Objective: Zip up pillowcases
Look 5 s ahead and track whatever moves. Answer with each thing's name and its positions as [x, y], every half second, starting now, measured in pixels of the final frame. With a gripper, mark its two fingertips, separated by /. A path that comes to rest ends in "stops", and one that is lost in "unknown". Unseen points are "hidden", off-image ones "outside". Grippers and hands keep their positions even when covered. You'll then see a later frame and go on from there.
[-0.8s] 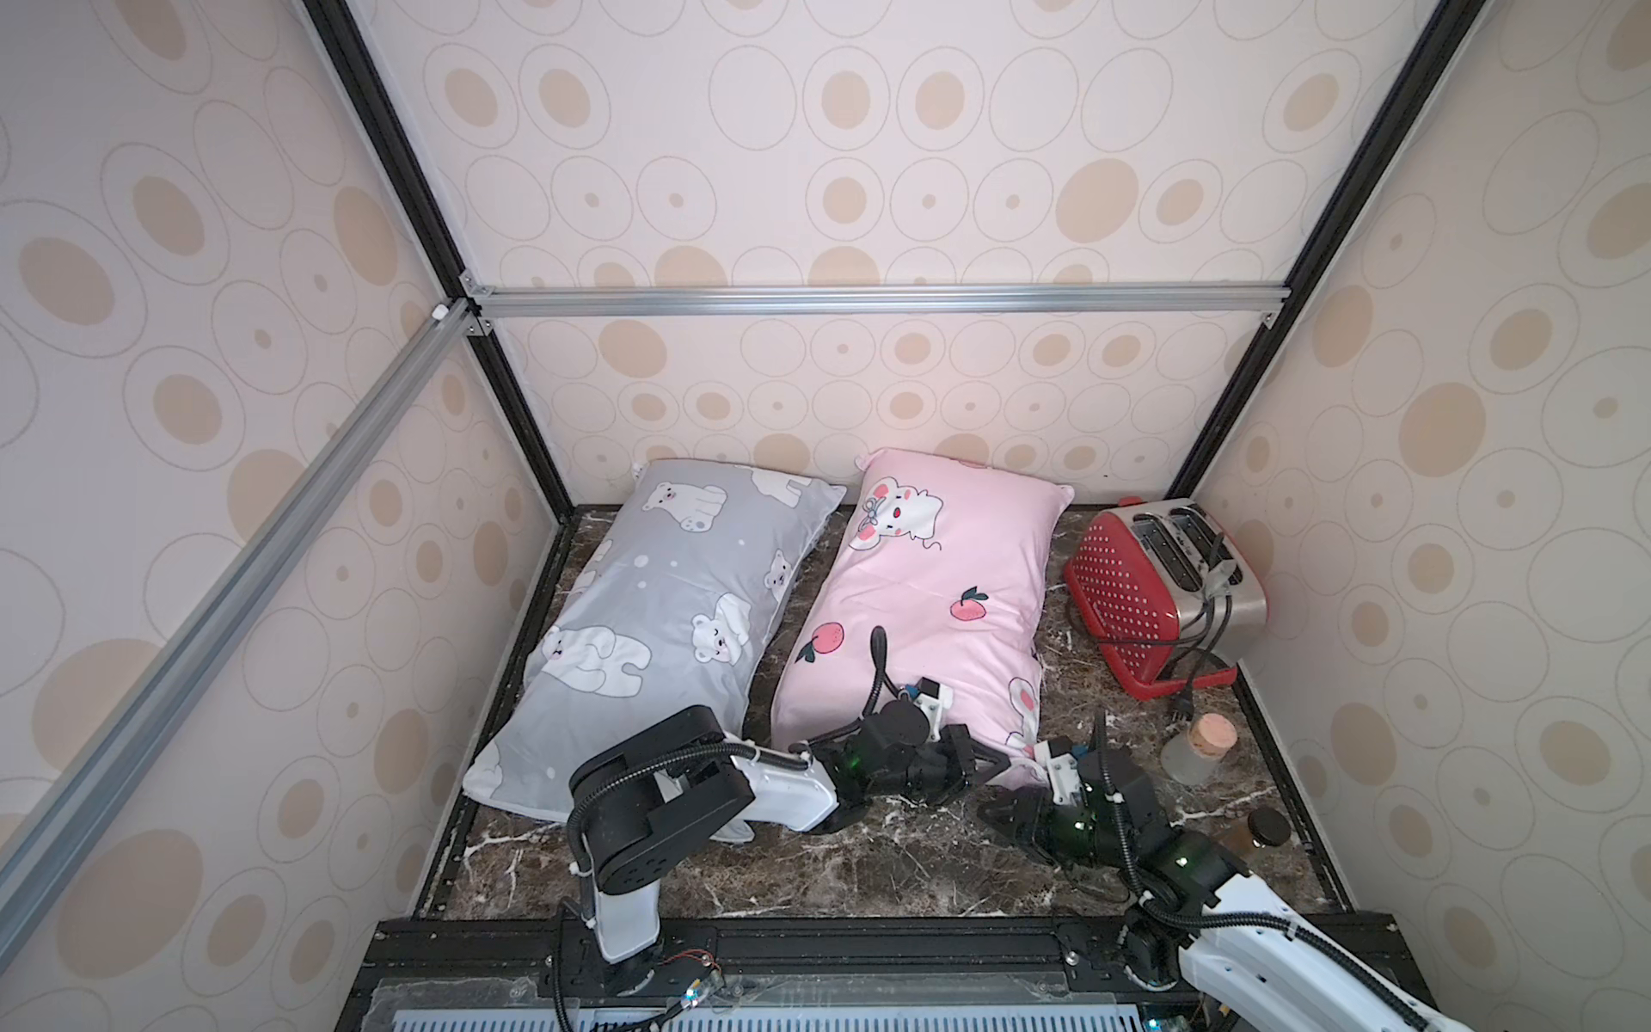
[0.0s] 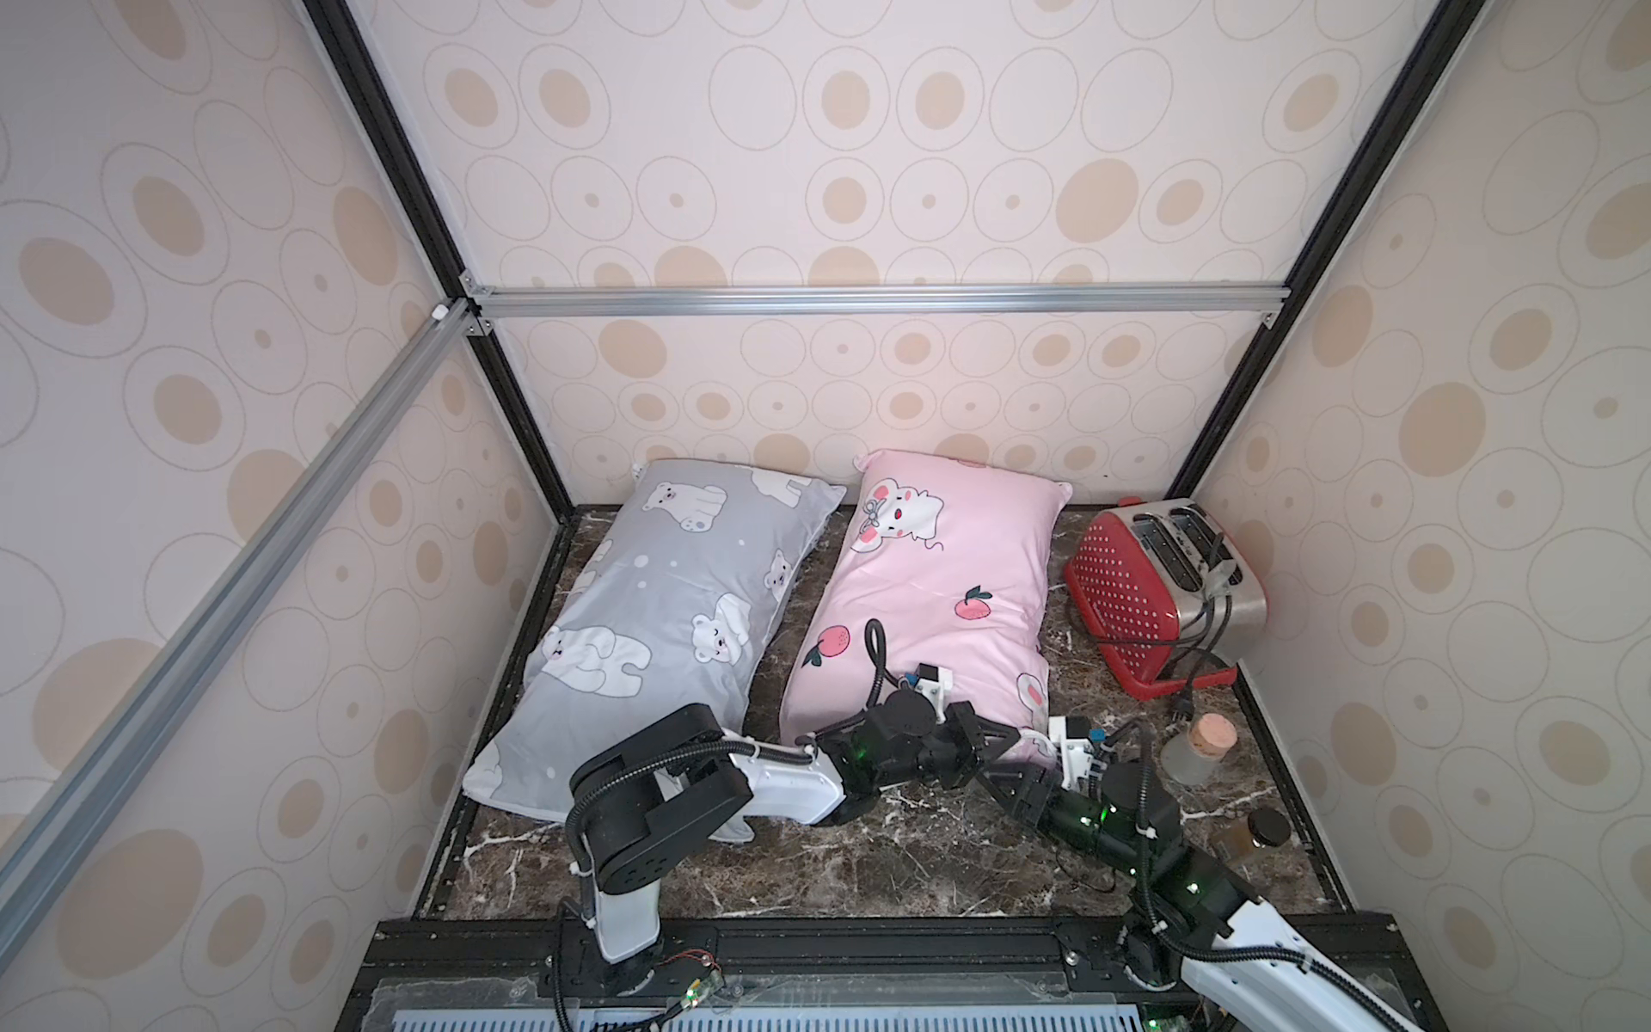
left gripper: [1019, 733]/[1016, 743] [1027, 723]/[1024, 732] [1034, 711]/[1031, 720] [1039, 699]/[1037, 709] [1044, 692]/[1042, 701] [1045, 688]/[1042, 697] [1025, 704]/[1022, 712] [1036, 758]/[1034, 765] [1045, 797]/[1042, 805] [1046, 813]/[1043, 820] [1047, 814]/[1045, 822]
right gripper: [991, 769]/[980, 782] [994, 761]/[984, 774] [1001, 749]/[990, 762] [1010, 734]/[997, 747] [1004, 724]/[991, 737] [993, 724]/[982, 738] [1013, 743]/[1004, 760] [1047, 762]/[1039, 777] [1065, 788]/[1059, 800] [1065, 806]/[1065, 823] [1054, 802]/[1067, 830]

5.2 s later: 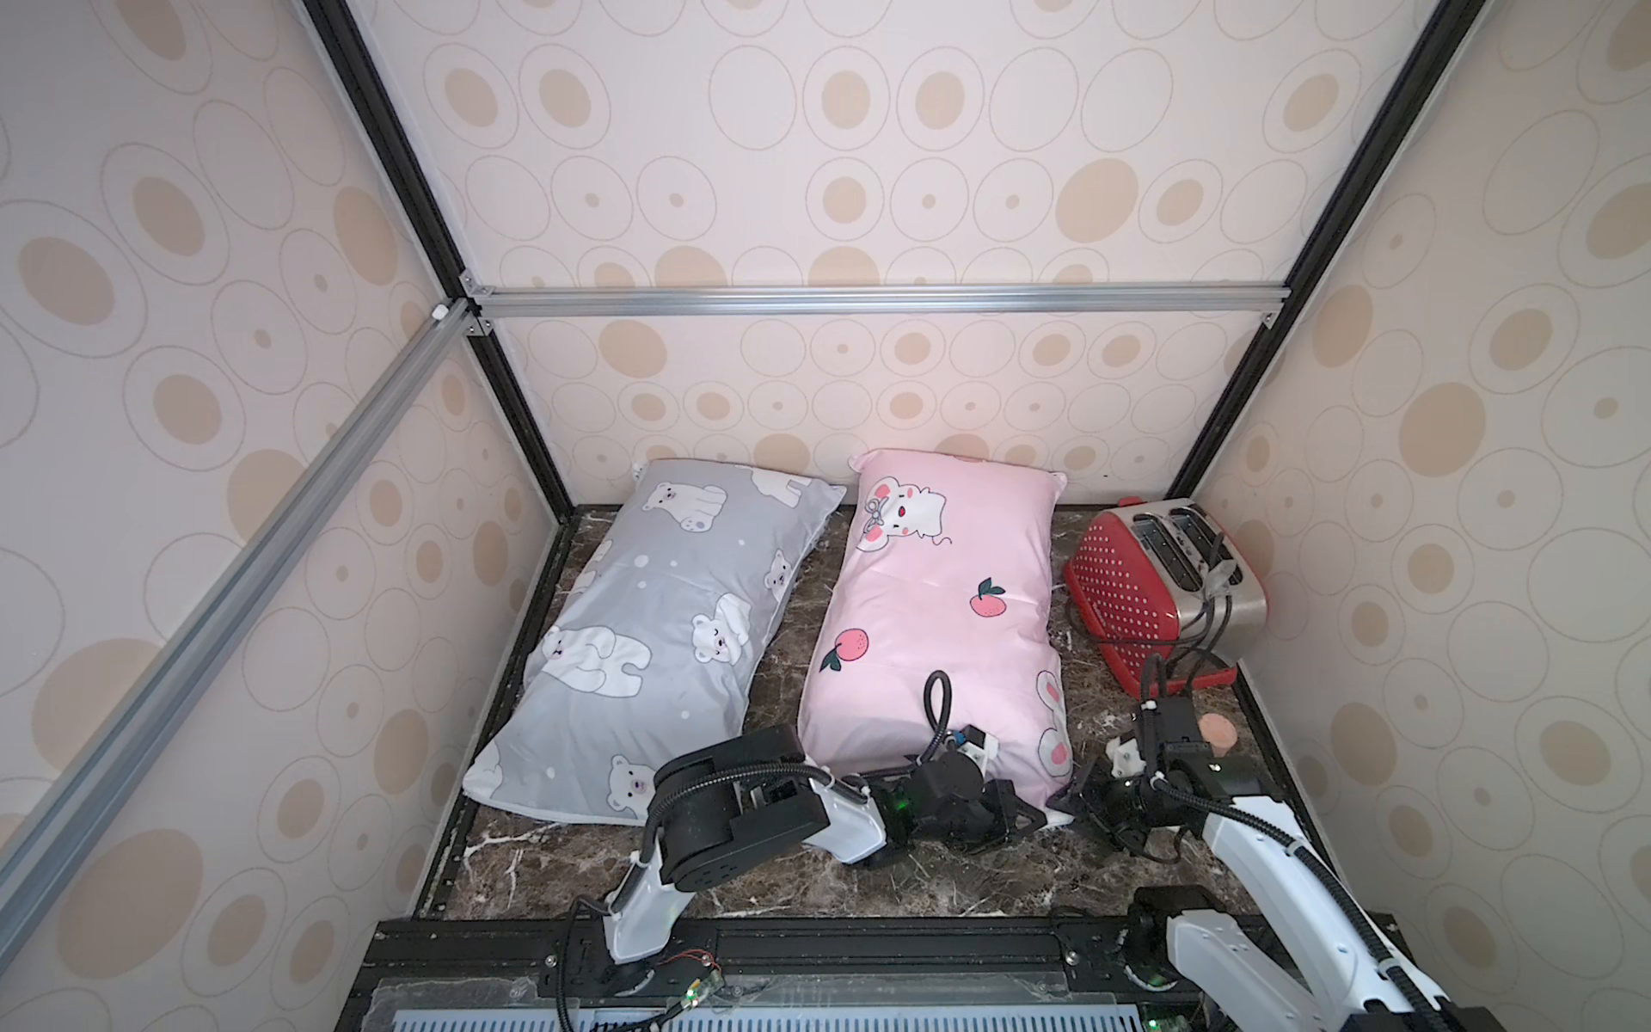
grey pillow with bear print: [663, 637] [663, 637] [663, 637] [663, 637] [663, 637] [663, 637] [662, 634] [660, 616] stops
left gripper: [1047, 815]/[1045, 823] [1040, 820]/[1037, 828] [966, 816]/[963, 824] [879, 799]/[874, 807] [819, 765]/[813, 776] [777, 683]/[765, 695] [680, 666]/[651, 666] [677, 653]/[623, 655] [663, 640]/[598, 648] stops
right gripper: [1050, 800]/[1068, 831] [1058, 813]/[1063, 823] [1066, 810]/[1068, 818] [1075, 801]/[1077, 809] [1075, 783]/[1078, 793] [1061, 700]/[1063, 717] [1063, 670]/[1045, 679] [1091, 660]/[1056, 664] [1107, 655]/[1064, 655] stops

